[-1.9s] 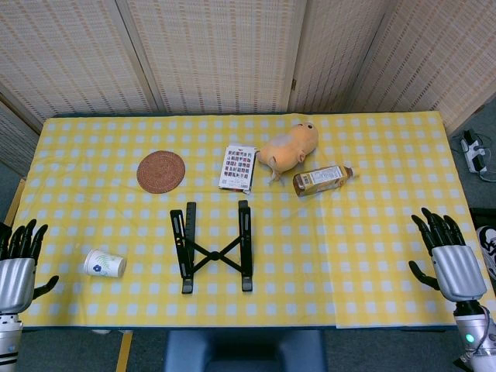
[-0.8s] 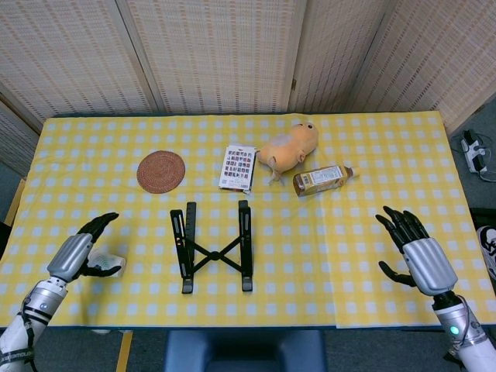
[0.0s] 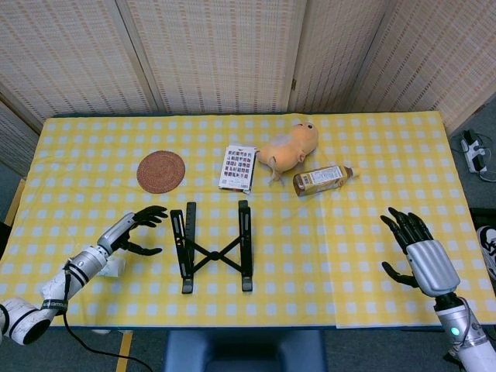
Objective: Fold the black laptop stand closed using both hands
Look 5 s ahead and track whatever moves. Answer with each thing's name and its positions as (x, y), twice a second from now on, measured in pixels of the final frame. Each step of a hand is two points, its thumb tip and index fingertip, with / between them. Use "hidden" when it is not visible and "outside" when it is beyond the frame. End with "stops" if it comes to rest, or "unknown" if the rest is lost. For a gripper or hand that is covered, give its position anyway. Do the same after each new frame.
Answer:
black folding laptop stand: (214, 248) (214, 251) (213, 253) (213, 253) (213, 253) (214, 253) (214, 253) (215, 255) (217, 256) stops
left robot hand: (161, 250)/(167, 216) (167, 264)/(175, 238) (157, 286)/(167, 261) (154, 297)/(163, 273) (153, 297)/(163, 275) (154, 297)/(164, 274) (155, 296)/(164, 274) (156, 295)/(164, 274) (158, 295)/(166, 272) (157, 293)/(167, 270) (157, 292)/(166, 265)
right robot hand: (383, 263)/(381, 216) (370, 263)/(367, 217) (326, 275)/(316, 228) (269, 283)/(251, 236) (247, 285)/(227, 245) (245, 296)/(222, 259) (246, 298)/(224, 264) (248, 296)/(228, 268) (253, 295)/(232, 270) (255, 295)/(234, 270) (256, 298)/(234, 264)

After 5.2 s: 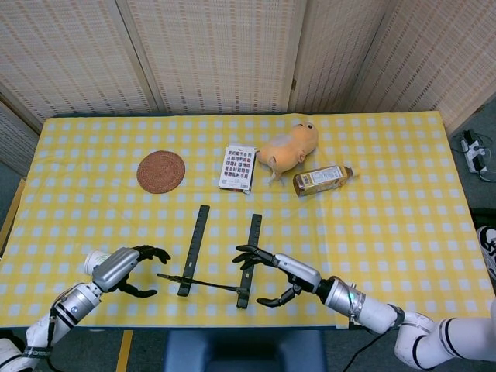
left robot hand: (157, 292)/(166, 263) (164, 288)/(171, 269) (171, 285)/(175, 273) (175, 286)/(178, 276) (175, 284)/(178, 278) (175, 284)/(179, 279) (177, 286)/(181, 281) (179, 289)/(184, 281) (176, 288)/(186, 270) (158, 282)/(171, 260) (146, 266)/(158, 242)
right robot hand: (257, 300)/(233, 261) (261, 291)/(239, 252) (264, 289)/(243, 250) (266, 288)/(246, 249) (267, 288)/(247, 249) (267, 289)/(247, 250) (268, 291)/(248, 252) (269, 293)/(249, 254) (271, 301)/(250, 257) (250, 295)/(226, 247) (264, 234)/(268, 187)

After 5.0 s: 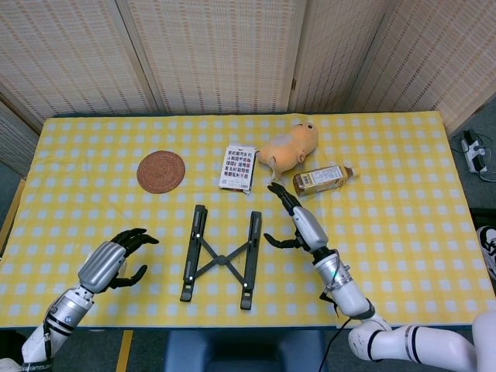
black folding laptop stand: (222, 258) (222, 259) (222, 259) (222, 259) (222, 259) (223, 260) (224, 261) (223, 261) (223, 264) (222, 267) (222, 270)
left robot hand: (146, 266)/(158, 242) (161, 250)/(177, 222) (179, 241)/(199, 206) (184, 240)/(205, 205) (189, 245)/(212, 210) (192, 247)/(214, 213) (193, 249)/(215, 215) (195, 252)/(215, 219) (198, 257)/(218, 222) (201, 262)/(221, 224) (195, 258)/(214, 217)
right robot hand: (264, 234)/(268, 187) (277, 258)/(264, 214) (282, 276)/(259, 240) (279, 277)/(258, 243) (275, 276)/(255, 243) (267, 273)/(246, 241) (259, 273)/(238, 242) (255, 272)/(233, 243) (248, 271)/(227, 242) (242, 272)/(222, 245) (241, 275)/(218, 250)

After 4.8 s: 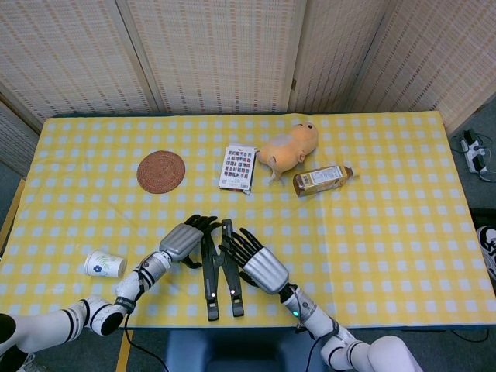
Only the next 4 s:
left robot hand: (201, 264)/(222, 224) (186, 251)/(203, 208) (174, 244)/(187, 199) (167, 242)/(179, 196) (167, 243)/(177, 197) (167, 243)/(177, 197) (165, 239)/(174, 193) (130, 227)/(130, 180) (90, 251)/(81, 203)
right robot hand: (240, 273)/(219, 246) (241, 278)/(215, 256) (233, 281)/(211, 273) (230, 285)/(203, 278) (229, 287)/(198, 281) (228, 284)/(202, 278) (227, 279)/(194, 266) (278, 247)/(253, 215) (359, 251)/(352, 208)

